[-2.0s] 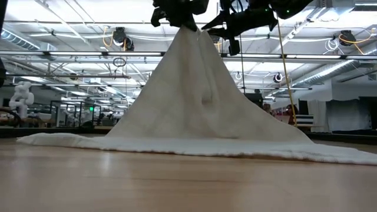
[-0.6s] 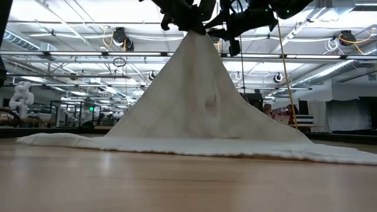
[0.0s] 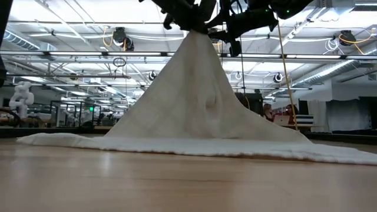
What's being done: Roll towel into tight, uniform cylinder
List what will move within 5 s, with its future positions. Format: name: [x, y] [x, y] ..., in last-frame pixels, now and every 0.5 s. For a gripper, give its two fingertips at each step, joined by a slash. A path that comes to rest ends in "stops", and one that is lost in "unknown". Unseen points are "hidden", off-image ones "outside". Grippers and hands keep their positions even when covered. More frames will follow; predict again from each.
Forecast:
cream plaid towel: [199, 115] [200, 114] [197, 111] [202, 110] [206, 109] [211, 108] stops
robot's left gripper: [206, 31]/[207, 31] [208, 31]/[209, 30] [205, 13]/[212, 6] [178, 14]/[186, 4] outside [195, 44]/[197, 32] [195, 40]/[198, 26] [203, 10]/outside [217, 24]/[223, 11] [221, 23]/[221, 23] [222, 20]/[222, 19]
robot's right gripper: [201, 29]/[202, 35] [202, 32]/[202, 32] [205, 30]/[205, 30] [206, 18]/[206, 18] outside outside outside [220, 3]/[220, 3] [220, 3]/[220, 3] [220, 5]/[220, 6] [240, 1]/[240, 14]

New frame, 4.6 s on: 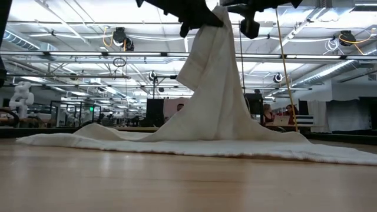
robot's left gripper: [220, 25]/[220, 24] [223, 17]/[223, 17] [222, 18]/[223, 17] [223, 17]/[223, 16] [221, 21]/[223, 18] [221, 22]/[222, 18] [221, 20]/[221, 19] [219, 22]/[219, 22] stops
robot's right gripper: [223, 4]/[223, 8] outside/[235, 12] [228, 10]/[228, 15] [225, 8]/[225, 8] [223, 4]/[223, 4] [222, 5]/[222, 5] [222, 8]/[222, 8] outside/[221, 7] [217, 4]/[218, 10] [214, 11]/[215, 15] [212, 11]/[212, 11]

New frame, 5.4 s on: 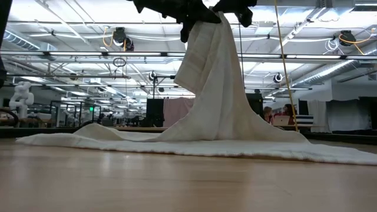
cream plaid towel: [211, 111] [211, 111] [211, 111] [210, 111] [210, 110] [211, 109] [211, 107] [212, 105] [214, 105] stops
robot's left gripper: [218, 23]/[219, 22] [218, 22]/[219, 21] [218, 26]/[219, 21] [221, 19]/[221, 18] [221, 19]/[221, 18] [223, 14]/[223, 13] [222, 10]/[223, 9] outside outside outside outside
robot's right gripper: [214, 10]/[214, 10] [215, 9]/[215, 9] [215, 4]/[215, 4] [218, 10]/[218, 10] [221, 12]/[222, 15] outside/[226, 4] outside outside outside outside outside

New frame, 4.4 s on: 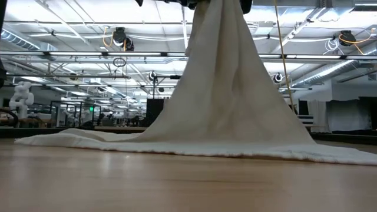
cream plaid towel: [216, 105] [216, 105] [217, 106] [219, 107] [220, 108] [218, 109] [216, 111] [214, 113] [213, 114] [211, 114] [209, 113]
robot's left gripper: outside outside outside [218, 5]/[218, 3] [217, 7]/[218, 3] [217, 5]/[217, 4] [215, 12]/[215, 11] [211, 23]/[211, 23] [211, 23]/[211, 23] [209, 28]/[209, 27] [207, 29]/[208, 28]
robot's right gripper: outside outside outside outside outside outside outside outside [204, 5]/[208, 12] [208, 13]/[210, 14] [212, 16]/[212, 16]

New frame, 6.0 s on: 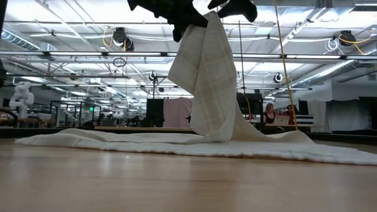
cream plaid towel: [207, 111] [208, 111] [209, 111] [210, 110] [214, 110] [214, 110] [214, 109] [214, 111] [214, 112] [210, 110] [199, 103]
robot's left gripper: [207, 26]/[208, 25] [209, 24]/[209, 23] [210, 21]/[210, 20] [206, 17]/[206, 12] [170, 55]/[174, 48] [168, 50]/[175, 40] [173, 53]/[182, 41] [183, 60]/[195, 51] [194, 61]/[205, 53] [193, 60]/[194, 59] [191, 2]/[191, 2]
robot's right gripper: [209, 9]/[214, 18] [209, 10]/[211, 16] [210, 13]/[210, 13] [213, 13]/[213, 13] [219, 11]/[219, 11] [220, 12]/[220, 12] [221, 11]/[221, 11] [223, 15]/[223, 15] [223, 16]/[224, 17] [224, 18]/[224, 18] outside

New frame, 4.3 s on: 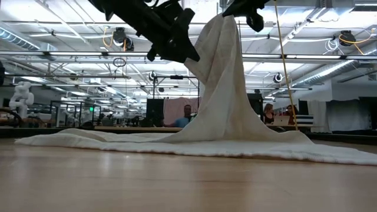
cream plaid towel: [214, 112] [204, 105] [195, 93] [195, 73] [188, 62] [162, 60] [171, 58] [180, 55] [182, 51] [206, 53] [218, 55]
robot's left gripper: [193, 62]/[199, 59] [192, 22]/[193, 22] outside outside outside outside outside outside outside outside outside
robot's right gripper: [223, 17]/[224, 17] [226, 9]/[226, 9] outside outside outside outside outside outside outside outside outside

